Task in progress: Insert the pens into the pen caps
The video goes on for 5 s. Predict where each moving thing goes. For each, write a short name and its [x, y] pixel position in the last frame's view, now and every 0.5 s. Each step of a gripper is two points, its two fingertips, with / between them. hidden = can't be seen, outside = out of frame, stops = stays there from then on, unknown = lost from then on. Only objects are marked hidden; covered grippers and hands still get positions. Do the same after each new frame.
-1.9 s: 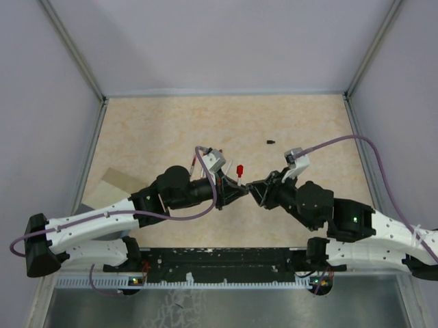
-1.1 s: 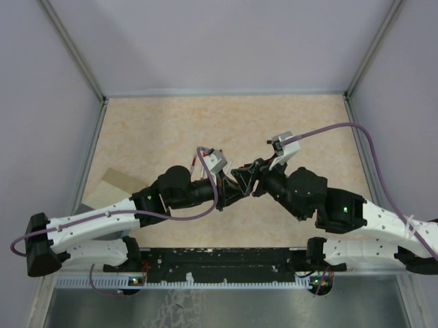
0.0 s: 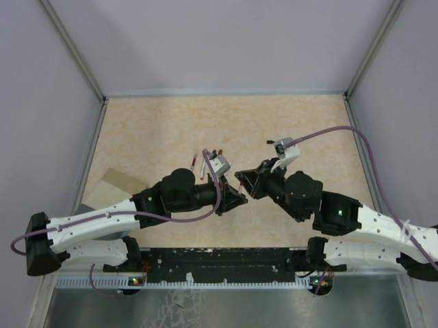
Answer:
white pen with red cap: [241, 187] [235, 196] [229, 205] [231, 189] [230, 168] hidden hidden hidden [179, 167] stops
robot's left gripper: [246, 196]/[247, 197] [238, 200]/[239, 201] [221, 221]/[221, 222] [237, 202]/[238, 203] [237, 171]/[238, 172] [218, 175]/[219, 175] [187, 167]/[187, 167] [177, 169]/[178, 169] [178, 173]/[180, 173] [177, 172]/[182, 173] [181, 162]/[186, 163]
robot's right gripper: [238, 173]/[239, 172] [231, 181]/[232, 181] [222, 206]/[224, 206] [234, 184]/[236, 184] [238, 183]/[248, 178] [245, 187]/[256, 185] [250, 201]/[260, 200] [253, 210]/[264, 209] [253, 210]/[263, 210] [255, 211]/[266, 211] [258, 211]/[269, 212]

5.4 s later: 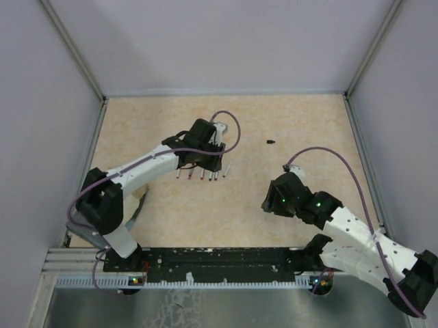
uncapped white pen: [227, 169] [227, 169] [227, 169] [227, 169] [225, 175] [203, 198] [173, 212] [144, 217] stops
robot's left gripper: [212, 165]/[219, 167] [223, 165]/[230, 168] [223, 169]/[229, 172] [224, 172]/[227, 173] [226, 180]/[227, 180] [229, 201]/[229, 201] [201, 195]/[209, 197] [157, 191]/[171, 189] [145, 189]/[159, 187] [146, 195]/[160, 194] [147, 176]/[161, 173]
robot's right gripper: [263, 206]/[274, 208] [265, 211]/[275, 214] [265, 212]/[275, 215] [265, 212]/[275, 215] [265, 212]/[275, 215] [258, 206]/[267, 211] [256, 203]/[264, 209] [256, 204]/[264, 210] [255, 205]/[264, 210] [252, 207]/[261, 211] [230, 204]/[241, 204]

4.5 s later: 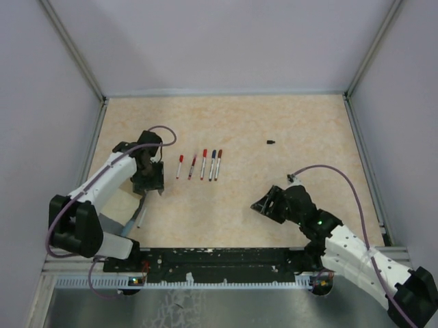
uncapped white pen: [142, 217] [142, 217] [142, 217] [142, 217] [142, 217] [140, 217] [138, 217] hidden hidden hidden [232, 225]
robot's left gripper: [146, 195]/[160, 194] [148, 177]/[162, 175] [137, 169]/[151, 165] [134, 172]/[149, 168] [133, 174]/[149, 170] [125, 171]/[141, 168] [121, 171]/[137, 167] [120, 171]/[137, 167] [119, 170]/[136, 166] [123, 171]/[140, 168] [128, 173]/[144, 170]
robot's right gripper: [252, 206]/[261, 211] [234, 204]/[245, 205] [176, 201]/[183, 201] [143, 209]/[148, 209] [134, 212]/[139, 212] [136, 214]/[144, 213] [136, 213]/[143, 212] [142, 213]/[145, 212] [150, 214]/[151, 213] [195, 215]/[195, 215] [241, 213]/[242, 213]

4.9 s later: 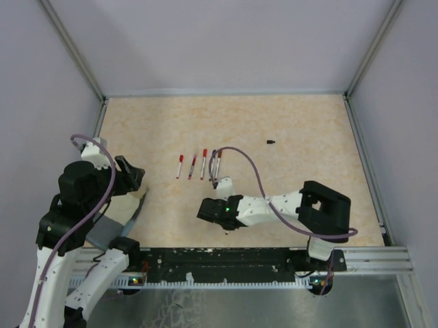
uncapped white pen: [225, 223] [257, 231] [281, 236] [285, 236] [284, 236] [283, 236] [280, 235] [265, 223] [258, 216] stops
robot's left gripper: [127, 173]/[143, 170] [131, 174]/[147, 172] [134, 175]/[150, 173] [138, 174]/[153, 172] [139, 174]/[154, 172] [142, 174]/[156, 173] [143, 176]/[157, 174] [155, 182]/[168, 180] [159, 185]/[172, 183] stops
robot's right gripper: [233, 214]/[233, 214] [241, 213]/[244, 213] [269, 219]/[283, 222] [285, 222]/[296, 228] [276, 223]/[288, 228] [277, 234]/[286, 237] [278, 238]/[281, 239] [264, 226]/[266, 227] [255, 218]/[258, 217] stops

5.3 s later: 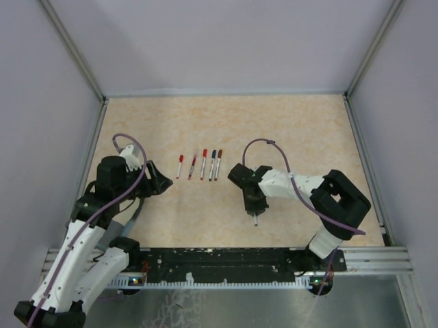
uncapped white pen: [255, 215] [255, 210] [254, 206] [250, 203] [245, 201] [242, 200] [242, 200] [239, 198] [231, 194] [208, 190] [193, 190]
robot's left gripper: [158, 184]/[172, 182] [161, 184]/[175, 181] [199, 194]/[213, 195] [216, 196]/[229, 197] [227, 203]/[237, 205] [235, 208]/[242, 209] [242, 207]/[244, 207] [243, 208]/[243, 208] [234, 201]/[234, 201] [208, 194]/[208, 194] [194, 197]/[194, 197]
robot's right gripper: [254, 214]/[256, 214] [255, 210]/[256, 210] [254, 205]/[256, 206] [248, 201]/[249, 201] [242, 200]/[244, 201] [239, 198]/[240, 199] [239, 199]/[240, 199] [239, 197]/[243, 199] [255, 180]/[261, 181] [270, 149]/[277, 149] [258, 138]/[263, 135]

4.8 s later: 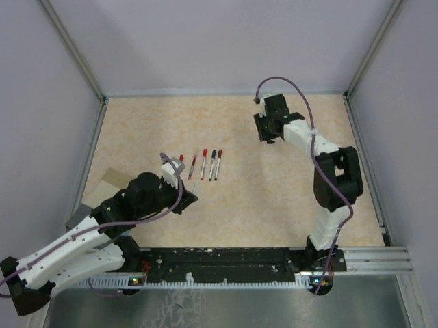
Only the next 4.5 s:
uncapped white pen: [194, 191] [190, 189] [191, 189] [191, 190] [192, 191] [192, 191] [192, 191] [188, 187] [185, 187] [184, 187]
small black pen cap: [270, 142] [270, 142] [270, 142] [270, 142] [271, 143] [271, 143] [271, 144] [270, 146] [263, 188] [260, 206]
robot's left gripper: [196, 197]/[196, 197] [192, 196]/[192, 196] [192, 197]/[192, 197] [193, 197]/[193, 197] [193, 199]/[193, 199] [193, 199]/[193, 199] [193, 199]/[193, 199] [190, 195]/[190, 195] [188, 196]/[188, 196] [186, 195]/[186, 195]
robot's right gripper: [260, 138]/[266, 136] [260, 138]/[267, 132] [264, 145]/[269, 139] [264, 147]/[270, 142] [270, 147]/[273, 144] [268, 147]/[271, 144] [269, 145]/[270, 144] [268, 145]/[269, 145] [262, 186]/[263, 186] [259, 204]/[260, 204]

